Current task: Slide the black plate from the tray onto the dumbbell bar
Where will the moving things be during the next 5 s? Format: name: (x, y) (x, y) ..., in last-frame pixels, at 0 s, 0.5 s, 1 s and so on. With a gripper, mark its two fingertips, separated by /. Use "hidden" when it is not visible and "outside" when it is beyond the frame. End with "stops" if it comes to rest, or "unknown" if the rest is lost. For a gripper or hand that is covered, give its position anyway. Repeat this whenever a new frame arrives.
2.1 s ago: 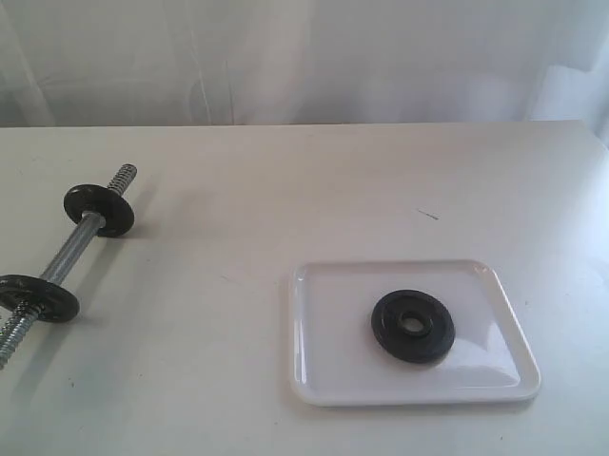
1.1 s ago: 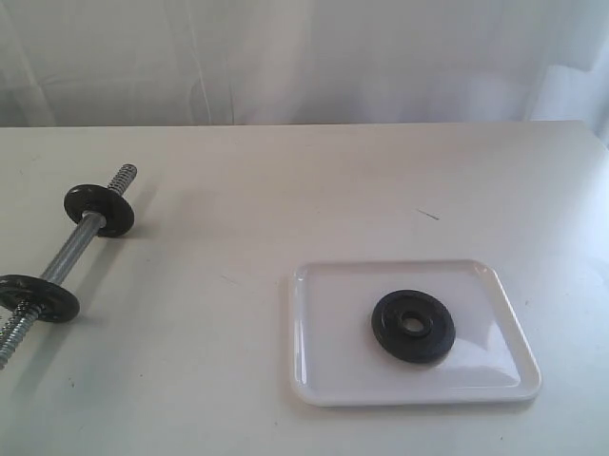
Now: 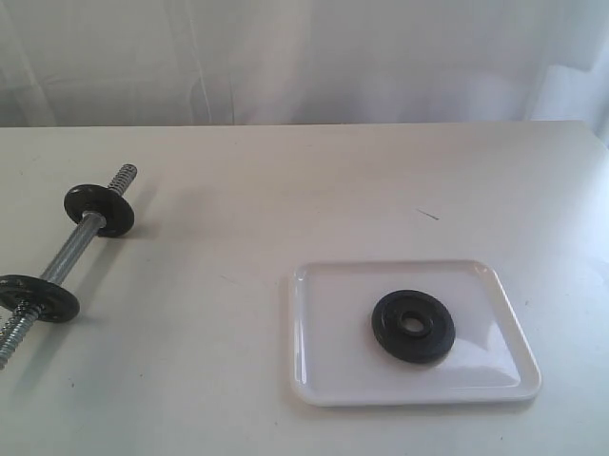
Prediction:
dumbbell with threaded steel bar: (66, 259) (66, 259) (66, 259) (66, 259) (66, 259) (66, 259) (66, 259) (76, 259) (106, 259) stops
robot's left gripper: outside outside outside (70, 246)/(74, 246) (36, 241)/(102, 249) (34, 248)/(107, 255) (42, 270)/(112, 278) (78, 280)/(103, 279) (113, 277)/(137, 262) (116, 276)/(140, 260) (85, 256)/(156, 228)

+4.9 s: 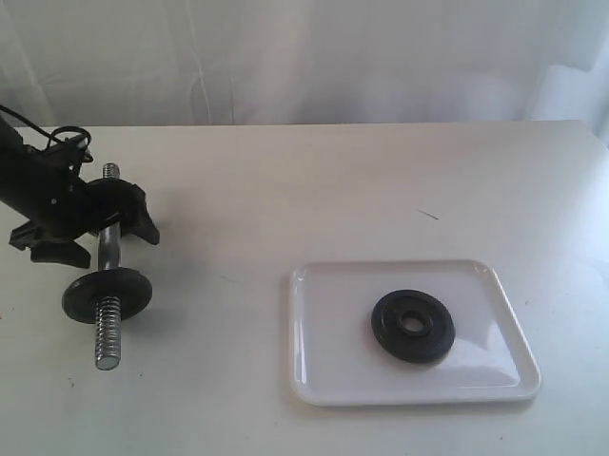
dumbbell with threaded steel bar: (108, 258) (108, 258) (112, 256) (112, 256) (108, 258) (99, 260) (106, 256) (118, 244) (125, 238) stops
robot's left gripper: (89, 272)/(160, 239) (54, 201)/(125, 203) (116, 149)/(93, 217) (135, 195)/(86, 259) (122, 207)/(69, 265) (130, 222)/(82, 269) (126, 244)/(85, 278) (132, 233)/(124, 261) (123, 249)/(121, 269) (142, 228)/(141, 280) (170, 238)/(170, 271)

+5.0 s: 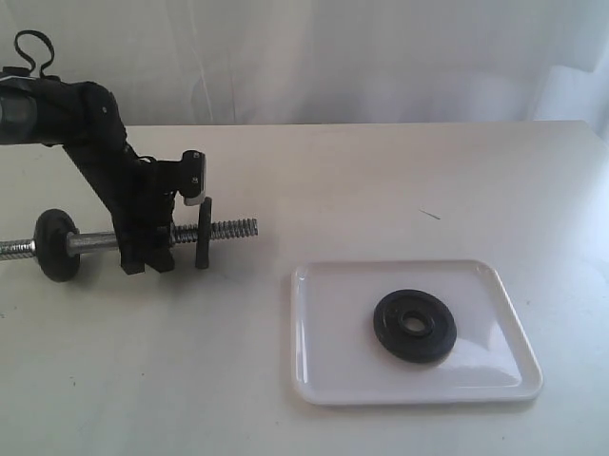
robot's left gripper: (170, 238)/(170, 271) (169, 246)/(170, 270) (170, 243)/(171, 268) (175, 231)/(177, 255) (183, 232)/(187, 256) stops
robot's right gripper: outside outside outside outside outside outside (522, 203)/(522, 203) (447, 273)/(455, 268) (396, 316)/(464, 276) (378, 353)/(442, 309) (377, 356)/(441, 312)

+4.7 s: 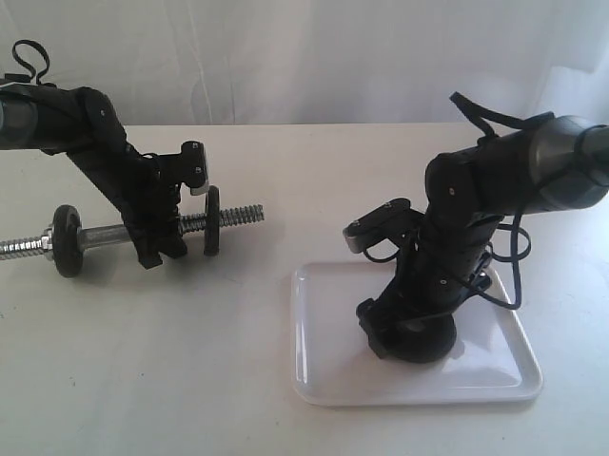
dumbbell with threaded steel bar: (132, 232) (132, 232) (132, 232) (132, 232) (132, 232) (133, 236) (141, 235) (149, 235) (155, 233) (160, 231) (162, 231)
black weight plate: (415, 326) (415, 326) (415, 326) (423, 331) (386, 250) (363, 200) (364, 205) (366, 210) (347, 198) (327, 186) (316, 183)
robot's left gripper: (183, 232)/(188, 256) (183, 233)/(188, 256) (183, 233)/(188, 256) (183, 232)/(188, 255) (183, 232)/(188, 255) (182, 237)/(190, 258) (191, 238)/(198, 259) (204, 232)/(207, 254) (215, 220)/(217, 242) stops
robot's right gripper: (377, 356)/(442, 312) (380, 355)/(439, 315) (382, 355)/(440, 314) (388, 353)/(447, 310) (348, 264)/(409, 235) (326, 210)/(382, 193) (316, 232)/(367, 216) (333, 216)/(379, 211) (328, 198)/(368, 198) (299, 164)/(336, 172) (289, 182)/(319, 190)

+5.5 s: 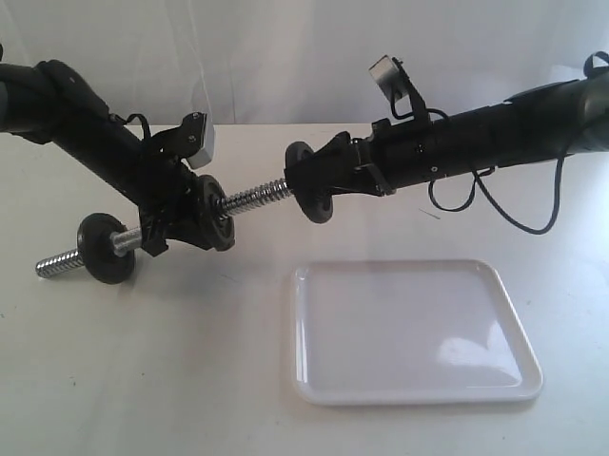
black weight plate: (309, 182) (310, 185) (310, 187) (307, 185) (304, 186) (306, 195) (307, 202) (304, 202) (301, 202) (286, 187) (276, 191)
robot's right gripper: (284, 179)/(314, 186) (289, 199)/(318, 204) (288, 185)/(314, 193) (288, 182)/(313, 192) (280, 181)/(306, 191) (283, 197)/(309, 202) (282, 194)/(307, 200) (275, 191)/(302, 197) (275, 202)/(302, 205) (264, 184)/(289, 188) (249, 194)/(275, 197)

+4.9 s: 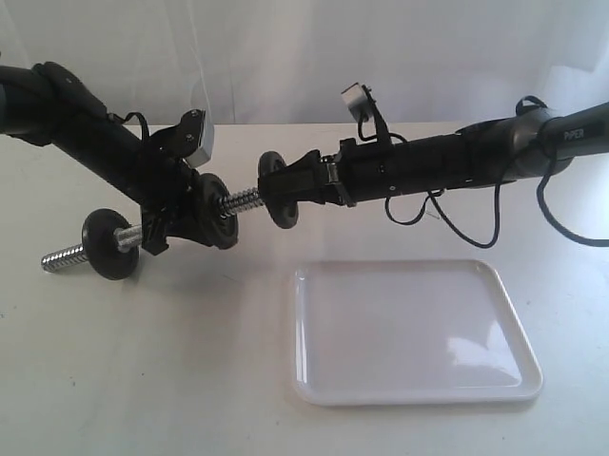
dumbbell with threaded steel bar: (166, 227) (167, 228) (167, 228) (166, 228) (165, 232) (165, 240) (164, 243) (163, 243) (174, 239) (192, 237) (191, 238)
black weight plate: (278, 190) (267, 197) (265, 197) (248, 204) (230, 219) (238, 235) (239, 239) (239, 239) (252, 235) (273, 237) (273, 237)
robot's left gripper: (221, 215)/(221, 238) (222, 217)/(221, 240) (222, 216)/(221, 240) (222, 217)/(221, 240) (220, 224)/(219, 247) (227, 243)/(229, 265) (225, 245)/(226, 267) (223, 247)/(224, 269) (235, 235)/(237, 258) (249, 239)/(251, 263) (249, 211)/(252, 248)
robot's right gripper: (254, 191)/(280, 194) (244, 198)/(271, 199) (243, 194)/(271, 196) (243, 191)/(272, 192) (275, 161)/(300, 160) (355, 197)/(357, 196) (398, 198)/(398, 198) (426, 206)/(426, 206) stops

